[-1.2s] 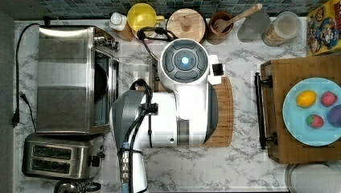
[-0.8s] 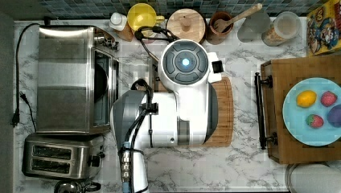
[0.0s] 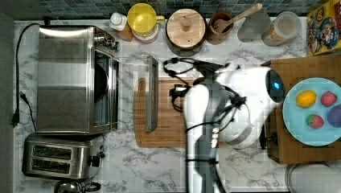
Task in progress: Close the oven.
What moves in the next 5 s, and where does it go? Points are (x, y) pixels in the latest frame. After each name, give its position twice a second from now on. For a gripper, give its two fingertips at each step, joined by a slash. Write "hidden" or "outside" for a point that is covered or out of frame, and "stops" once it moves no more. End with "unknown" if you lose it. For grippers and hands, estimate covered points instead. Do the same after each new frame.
glass toaster oven door: (136, 94) (136, 94) (136, 94) (136, 94) (136, 94) (135, 94) (134, 94) (132, 94) (131, 93) (112, 92) (100, 91)
gripper: (182, 91)/(178, 90) (190, 101)/(187, 100) (173, 103)/(169, 102) (161, 97)/(157, 97) (160, 103)/(157, 102) (159, 104)/(156, 104) (158, 104)/(155, 103) (157, 101)/(153, 100) (143, 98)/(139, 97) (116, 95)/(111, 95) (97, 94)/(92, 94)

